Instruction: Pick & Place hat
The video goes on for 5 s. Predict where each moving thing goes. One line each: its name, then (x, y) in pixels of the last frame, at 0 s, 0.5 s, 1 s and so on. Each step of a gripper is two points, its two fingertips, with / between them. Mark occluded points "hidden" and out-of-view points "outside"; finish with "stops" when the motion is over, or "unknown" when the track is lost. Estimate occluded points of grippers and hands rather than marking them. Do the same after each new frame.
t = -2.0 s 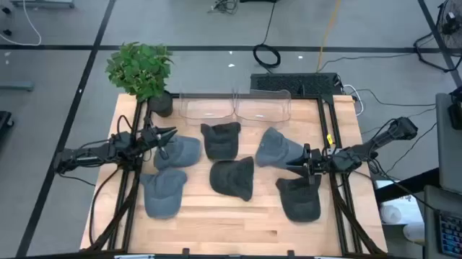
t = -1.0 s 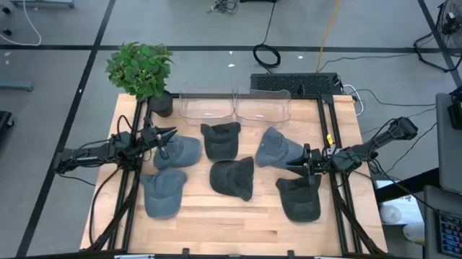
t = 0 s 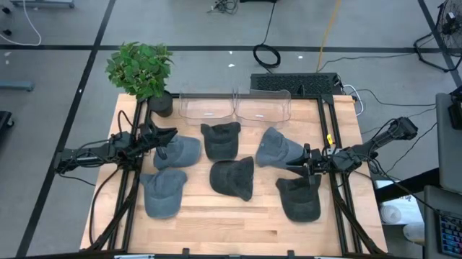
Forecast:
robot's left gripper: (177, 129)/(178, 131) (178, 131)/(178, 132) (176, 129)/(176, 135) (173, 120)/(175, 132) (181, 137)/(182, 152) (182, 169)/(181, 184) (169, 196)/(166, 212) (154, 196)/(158, 211) (146, 207)/(149, 224) (142, 209)/(146, 225) (150, 210)/(152, 226)

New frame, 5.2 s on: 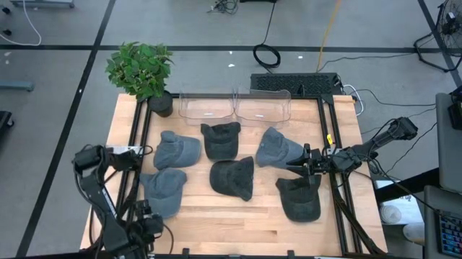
blue-grey baseball cap: (163, 193) (164, 190) (165, 187) (165, 184) (167, 188) (178, 201) (196, 185) (214, 170) (225, 171) (230, 171) (231, 171)
robot's left gripper: (150, 210)/(153, 226) (155, 208)/(159, 223) (154, 198)/(158, 209) (158, 199)/(159, 202) (156, 210)/(156, 210) (159, 216)/(159, 217) (170, 200)/(171, 200) (185, 179)/(185, 179) (197, 177)/(198, 178) (202, 176)/(202, 176) (207, 174)/(207, 175)

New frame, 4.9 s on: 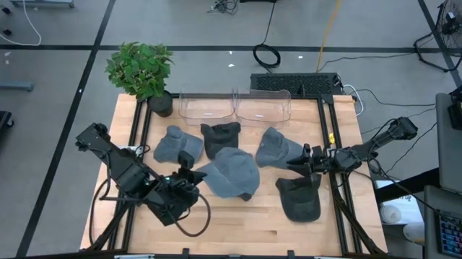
blue-grey baseball cap: (230, 173) (231, 160) (234, 147) (239, 144) (242, 139) (247, 134) (252, 134) (249, 136) (249, 135) (252, 133) (254, 135)
robot's left gripper: (207, 175)/(206, 176) (207, 167)/(207, 167) (209, 149)/(209, 149) (220, 151)/(219, 152) (219, 145)/(218, 145) (222, 145)/(222, 145) (228, 144)/(228, 144) (223, 149)/(223, 149) (225, 147)/(225, 147) stops
robot's right gripper: (287, 166)/(286, 163) (287, 165)/(287, 162) (293, 149)/(292, 147) (305, 137)/(301, 134) (319, 122)/(314, 113) (303, 117)/(305, 111) (281, 134)/(282, 128) (287, 131)/(287, 126) (277, 140)/(276, 136) stops

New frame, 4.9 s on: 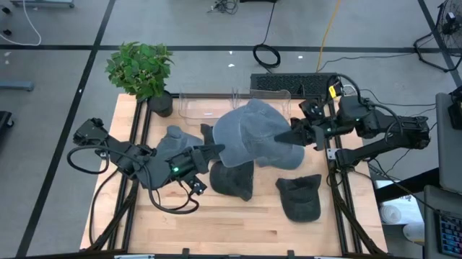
blue-grey baseball cap: (253, 133) (258, 140) (265, 138) (266, 125) (267, 112) (270, 100) (273, 89) (276, 78) (276, 86) (275, 94) (269, 99)
robot's left gripper: (225, 145)/(225, 145) (222, 136)/(223, 141) (213, 141)/(220, 154) (212, 151)/(220, 166) (220, 152)/(226, 167) stops
robot's right gripper: (274, 139)/(274, 138) (279, 136)/(279, 136) (284, 133)/(284, 133) (282, 125)/(282, 125) (274, 101)/(274, 101) (276, 76)/(276, 76) (281, 52)/(281, 52) (282, 61)/(282, 61) (280, 75)/(280, 75) (273, 85)/(273, 85) (270, 93)/(270, 93)

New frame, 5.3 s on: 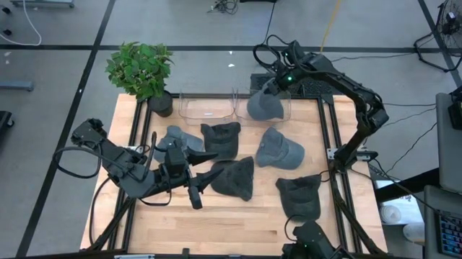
robot's left gripper: (219, 154)/(225, 168) (219, 155)/(225, 170) (220, 158)/(225, 172) (220, 158)/(225, 173) (221, 157)/(226, 172) (221, 155)/(226, 170) (222, 154)/(228, 169) (223, 153)/(228, 168) (224, 154)/(229, 169) (226, 149)/(231, 163) (228, 149)/(233, 164)
robot's right gripper: (264, 91)/(264, 91) (269, 93)/(269, 93) (273, 101)/(274, 101) (279, 89)/(283, 88) (266, 88)/(267, 86) (254, 96)/(254, 96) (269, 102)/(269, 102) (279, 104)/(279, 104) (279, 93)/(279, 93) (291, 106)/(291, 106) (291, 130)/(291, 130)

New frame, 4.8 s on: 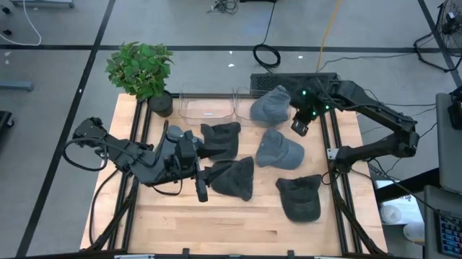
blue-grey baseball cap: (279, 150) (279, 150) (279, 150) (279, 150) (279, 150) (279, 150) (276, 150) (273, 149) (272, 147) (275, 135) (274, 121)
robot's left gripper: (228, 149)/(233, 164) (228, 149)/(233, 164) (229, 154)/(233, 169) (229, 156)/(233, 171) (230, 159)/(233, 175) (230, 162)/(232, 177) (230, 164)/(232, 179) (230, 162)/(233, 177) (231, 161)/(233, 176) (229, 147)/(232, 159) (231, 141)/(233, 151)
robot's right gripper: (293, 120)/(293, 120) (290, 143)/(290, 143) (297, 145)/(298, 143) (298, 140)/(306, 135) (299, 152)/(310, 149) (297, 156)/(307, 155) (293, 158)/(301, 159) (291, 156)/(291, 156) (288, 153)/(288, 153) (292, 140)/(292, 140) (296, 129)/(296, 129)

